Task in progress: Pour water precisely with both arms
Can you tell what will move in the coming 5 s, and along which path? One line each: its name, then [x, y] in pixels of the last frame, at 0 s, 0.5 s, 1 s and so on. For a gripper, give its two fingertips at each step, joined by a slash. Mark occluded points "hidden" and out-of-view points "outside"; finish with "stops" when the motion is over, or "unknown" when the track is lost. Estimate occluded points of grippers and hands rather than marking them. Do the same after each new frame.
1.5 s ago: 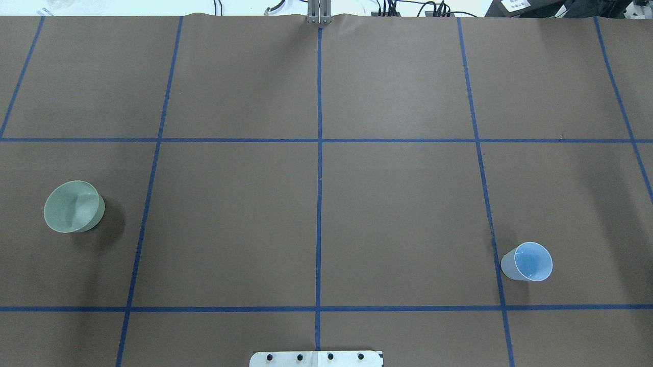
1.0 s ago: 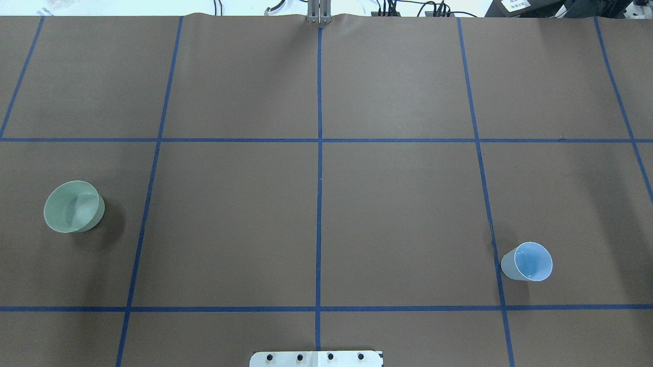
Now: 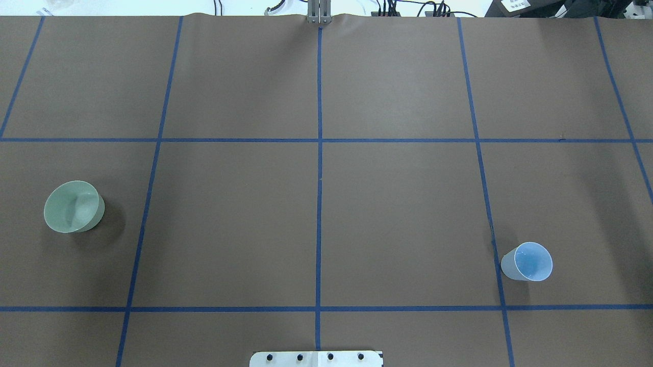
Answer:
pale green bowl: [75, 207] [75, 207] [75, 207] [75, 207] [75, 207] [75, 207] [88, 204] [130, 192] [210, 168] [256, 171] [298, 177]
robot's left gripper: outside outside outside outside/[3, 171] [10, 188]/[46, 192] [33, 200]/[64, 206] [58, 204]/[63, 205] [103, 186]/[104, 187] [184, 160]/[185, 160] [268, 171]/[269, 171] [301, 177]/[304, 177]

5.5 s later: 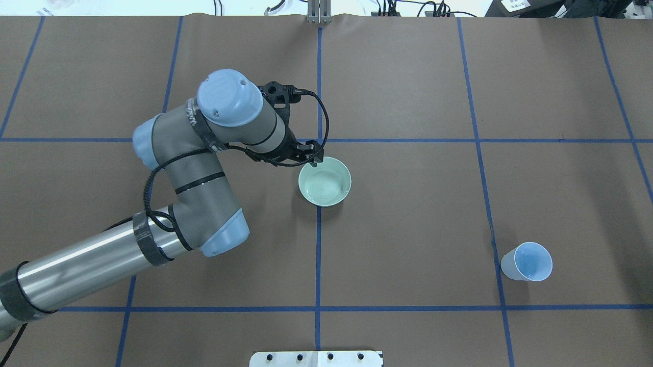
light blue cup: [527, 262] [527, 262] [527, 262] [527, 262] [527, 262] [527, 262] [527, 262] [527, 262] [527, 262] [530, 258] [519, 240]
robot's left gripper: [281, 162]/[313, 164] [191, 140]/[230, 149] [39, 101]/[74, 120] outside outside outside outside outside outside stops
robot's right gripper: outside outside [652, 166]/outside [601, 194]/[636, 195] [569, 237]/[606, 231] [557, 252]/[592, 244] [547, 255]/[582, 246] [540, 254]/[577, 254] [535, 260]/[565, 261] [547, 260]/[550, 259] [550, 244]/[551, 244]

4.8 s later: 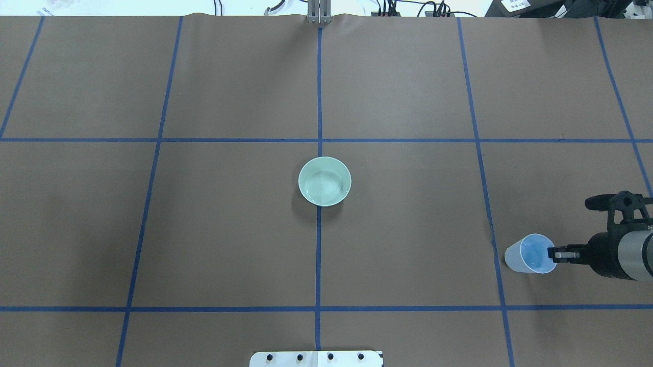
light blue cup: [532, 254] [504, 225] [477, 196] [447, 175] [422, 171] hidden hidden hidden hidden [363, 173] [366, 174]
robot's right gripper: [549, 253]/[550, 253] [550, 232]/[551, 232] [507, 194]/[508, 194] [460, 169]/[461, 169] [439, 167]/[441, 167] [417, 159]/[418, 159] [389, 151]/[390, 151] [368, 152]/[370, 151] [367, 157]/[368, 157] [366, 162]/[367, 161] [368, 163]/[369, 163]

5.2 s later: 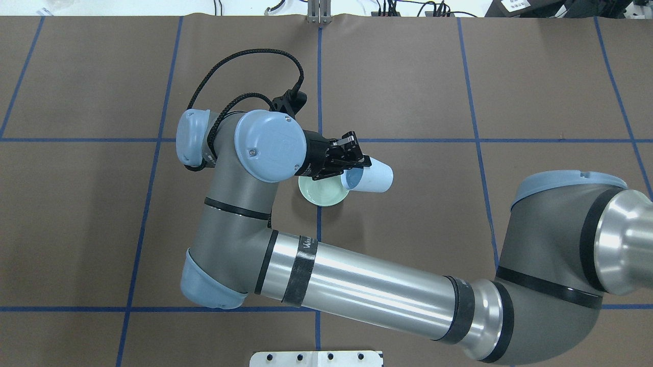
light blue cup: [367, 174] [360, 170] [359, 166] [360, 162] [358, 163] [357, 164] [356, 166] [351, 167] [340, 166] [357, 161] [393, 157]
robot's right gripper: [368, 163]/[368, 162] [359, 158]/[359, 157] [358, 154]/[359, 153] [357, 150]/[358, 149] [357, 150]/[357, 149] [353, 152]/[353, 151] [353, 155]/[353, 154] [347, 156]/[348, 155] [336, 155]/[336, 154] [354, 148]/[355, 147] [400, 146]/[401, 146]

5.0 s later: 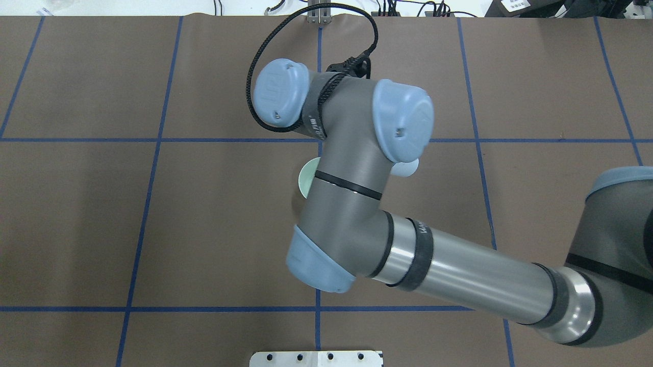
light blue cup: [396, 157] [419, 162] [433, 173] [451, 184] [471, 200] [493, 218] [515, 236] [522, 241] [530, 242] stops
robot's right gripper: [403, 147]/[404, 146] [435, 154]/[436, 153] [449, 166]/[450, 166] [465, 178]/[466, 177] [492, 195]/[493, 195] [521, 220]/[522, 220] [533, 233]/[534, 232] [538, 235]/[539, 235] [531, 237]/[540, 234] [518, 222]/[542, 216] [534, 172]/[572, 164]

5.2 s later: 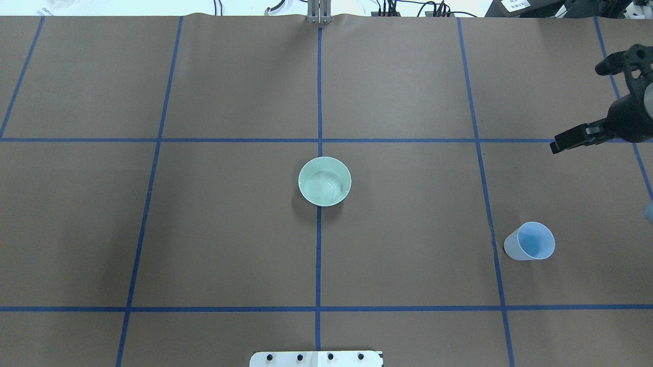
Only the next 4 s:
robot's left gripper: outside outside [32, 113]/[61, 113] [136, 137]/[169, 135] [230, 165]/[268, 161] [284, 182]/[322, 176] [285, 185]/[318, 180] [292, 185]/[311, 183] [306, 181]/[307, 181]
robot's right gripper: [550, 151]/[590, 143] [613, 123]/[650, 112] outside outside outside stops

